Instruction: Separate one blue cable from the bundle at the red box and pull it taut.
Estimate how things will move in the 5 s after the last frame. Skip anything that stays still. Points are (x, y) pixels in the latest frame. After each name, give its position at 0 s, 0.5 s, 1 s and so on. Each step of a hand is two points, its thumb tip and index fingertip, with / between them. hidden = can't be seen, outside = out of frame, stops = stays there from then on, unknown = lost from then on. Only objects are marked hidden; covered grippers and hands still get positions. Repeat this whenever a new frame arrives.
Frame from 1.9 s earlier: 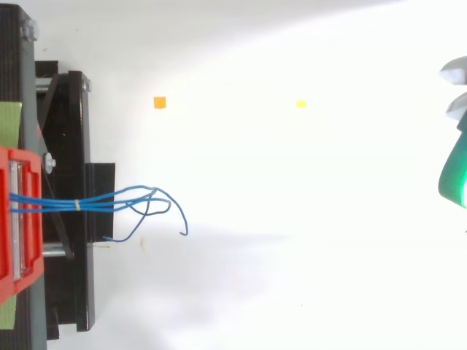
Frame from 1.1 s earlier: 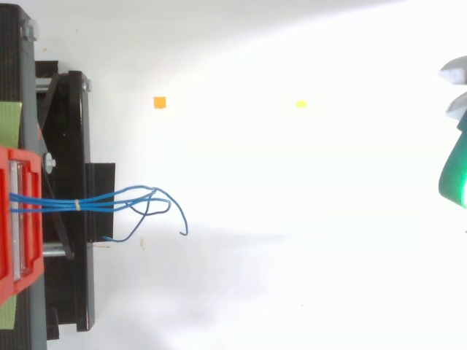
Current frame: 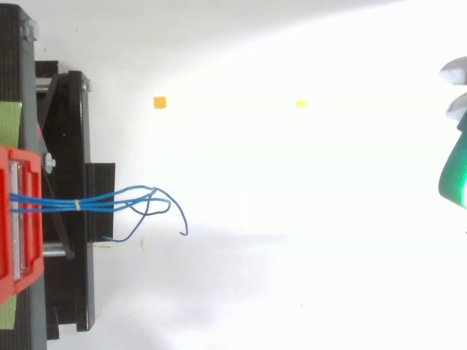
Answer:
robot hand: (466, 273)/(466, 211) (466, 276)/(466, 214) (459, 240)/(413, 180) (451, 204)/(359, 146) (401, 191)/(295, 136) (355, 184)/(262, 128) (311, 173)/(230, 117) (273, 193)/(195, 122) (248, 214)/(165, 139) (225, 223)/(147, 139) (180, 225)/(115, 157)

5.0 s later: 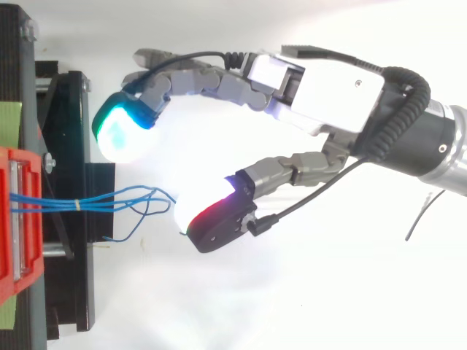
robot hand: (180, 225)/(115, 157) (173, 243)/(108, 182) (155, 246)/(93, 199) (145, 246)/(86, 212) (139, 243)/(84, 220) (137, 235)/(91, 221) (135, 235)/(95, 226) (130, 247)/(93, 237) (125, 260)/(92, 249) (123, 251)/(96, 242) (121, 238)/(96, 228)

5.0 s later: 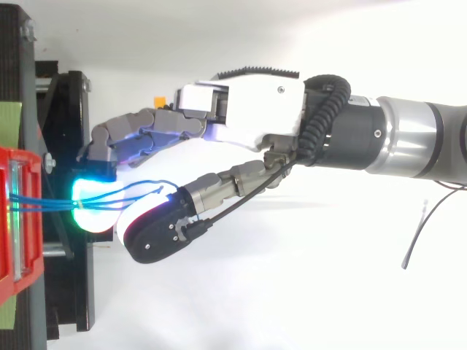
blue cable bundle: (103, 203) (103, 204) (106, 209) (104, 212) (104, 209) (103, 210) (103, 210) (106, 211) (107, 207) (106, 209) (106, 213)
robot hand: (121, 238)/(96, 228) (120, 226)/(97, 213) (117, 227)/(100, 215) (116, 228)/(102, 219) (109, 230)/(94, 218) (104, 245)/(88, 231) (97, 250)/(85, 238) (90, 248)/(82, 241) (86, 238)/(83, 237) (88, 241)/(85, 238) (88, 238)/(87, 241)

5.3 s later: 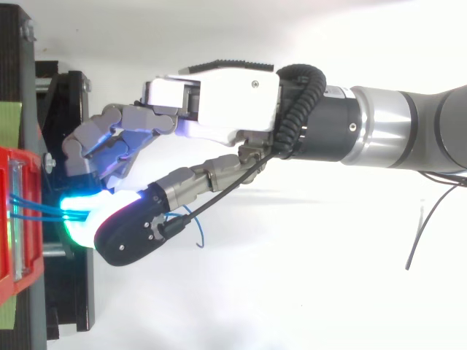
robot hand: (89, 237)/(89, 244) (98, 259)/(91, 247) (109, 274)/(92, 249) (90, 244)/(88, 245) (97, 257)/(88, 245) (108, 269)/(90, 245) (119, 278)/(92, 245) (119, 279)/(97, 248) (117, 277)/(102, 251) (115, 276)/(108, 254) (128, 287)/(119, 254)

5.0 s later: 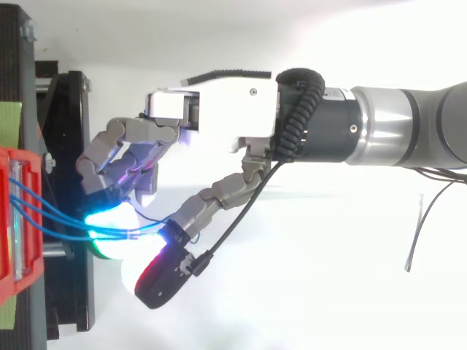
robot hand: (128, 287)/(119, 254) (106, 268)/(117, 253) (111, 273)/(119, 252) (115, 278)/(119, 252) (128, 284)/(123, 249) (120, 273)/(124, 246) (112, 265)/(123, 246) (114, 268)/(124, 246) (118, 273)/(125, 247) (128, 282)/(125, 248) (138, 287)/(120, 248)

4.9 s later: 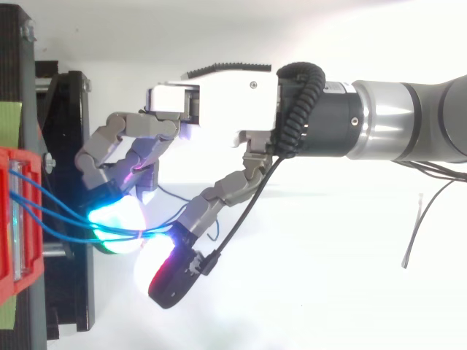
blue cable bundle: (110, 218) (105, 221) stops
robot hand: (140, 288)/(125, 249) (127, 279)/(102, 247) (115, 267)/(101, 248) (122, 279)/(106, 257) (128, 287)/(114, 268) (120, 273)/(114, 266) (119, 272)/(115, 268) (124, 276)/(110, 262) (130, 277)/(110, 262) (129, 275)/(109, 261) (110, 261)/(109, 260)

